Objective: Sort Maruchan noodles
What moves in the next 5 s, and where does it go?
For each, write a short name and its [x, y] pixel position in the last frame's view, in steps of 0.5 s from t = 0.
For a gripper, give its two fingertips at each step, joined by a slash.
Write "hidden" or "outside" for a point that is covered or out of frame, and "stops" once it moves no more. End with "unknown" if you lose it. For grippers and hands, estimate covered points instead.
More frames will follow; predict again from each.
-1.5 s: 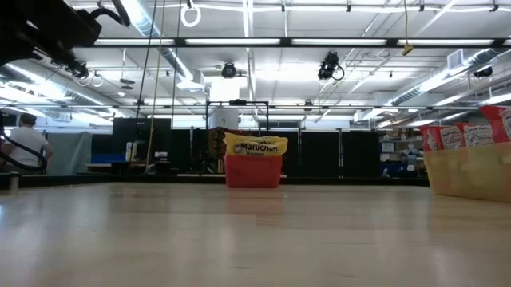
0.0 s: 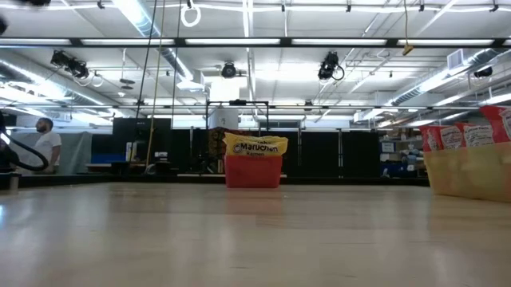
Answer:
robot's left gripper: outside [37, 83]/[25, 71] outside [29, 75]/[16, 67] [171, 24]/[171, 23] [149, 61]/[149, 58] outside outside [111, 29]/[107, 27] [106, 45]/[102, 42] [106, 45]/[102, 42]
robot's right gripper: outside outside outside outside [327, 15]/[327, 16] [366, 5]/[366, 6] [387, 32]/[386, 35] [395, 51]/[393, 53] stops

